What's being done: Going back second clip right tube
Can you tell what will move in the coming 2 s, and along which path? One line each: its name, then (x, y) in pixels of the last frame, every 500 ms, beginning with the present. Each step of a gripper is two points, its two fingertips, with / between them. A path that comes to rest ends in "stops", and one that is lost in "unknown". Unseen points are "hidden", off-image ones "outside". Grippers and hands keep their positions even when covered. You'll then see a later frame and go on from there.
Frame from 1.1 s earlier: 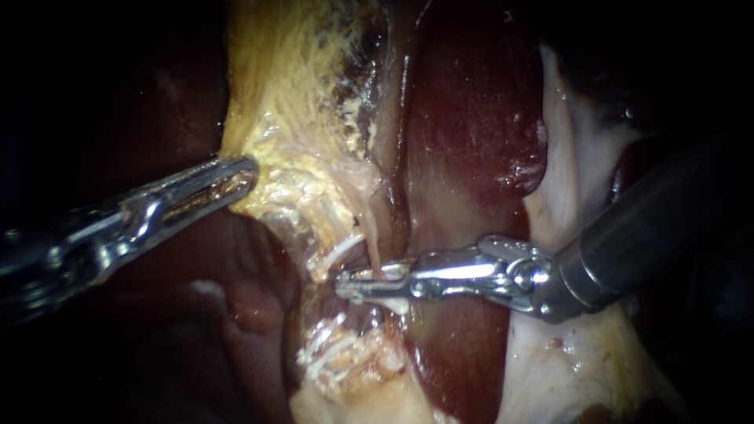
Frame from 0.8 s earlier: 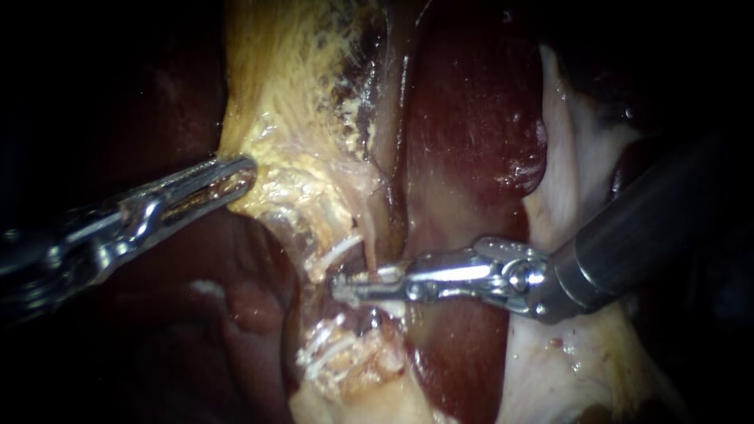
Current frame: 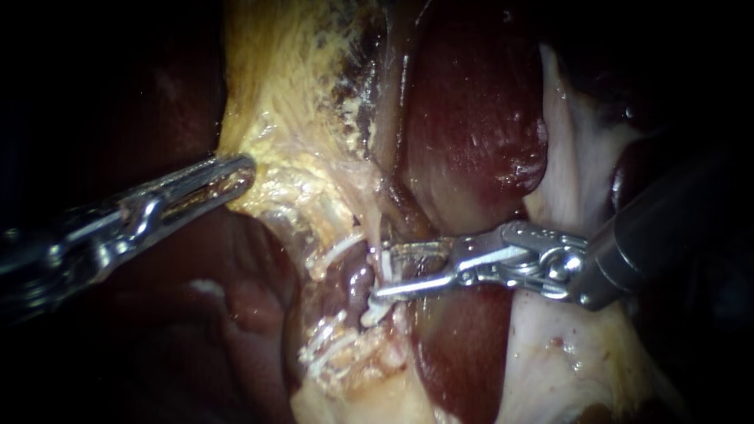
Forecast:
white surgical clip: (384, 273) (370, 291) (368, 286) (376, 292) (392, 297)
yellowish gallbladder: (299, 118) (299, 118) (300, 118) (313, 121) (350, 122)
left gripper: (250, 161)/(250, 179) (250, 161)/(250, 179) (251, 162)/(251, 180) (272, 167)/(272, 184) (332, 175)/(332, 192)
right gripper: (388, 249)/(376, 294) (346, 277)/(337, 329) (410, 234)/(406, 285) (450, 198)/(453, 268) (454, 199)/(457, 272)

